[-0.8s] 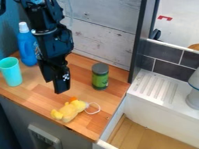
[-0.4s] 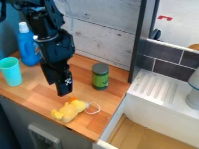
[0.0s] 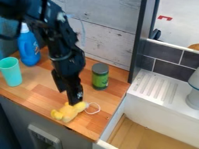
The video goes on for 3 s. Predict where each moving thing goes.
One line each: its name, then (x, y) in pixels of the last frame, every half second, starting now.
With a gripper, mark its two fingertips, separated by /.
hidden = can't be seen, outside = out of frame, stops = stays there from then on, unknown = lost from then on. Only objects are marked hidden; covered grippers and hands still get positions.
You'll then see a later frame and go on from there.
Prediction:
yellow plush duck: (70, 110) (69, 110) (66, 94) (63, 76) (61, 58) (60, 63) (61, 64)
black robot gripper: (63, 91)/(74, 104) (61, 105)/(73, 118) (57, 94)/(68, 106) (54, 77)/(64, 87) (55, 60)/(65, 66) (54, 66)/(63, 71) (50, 70)/(63, 74)

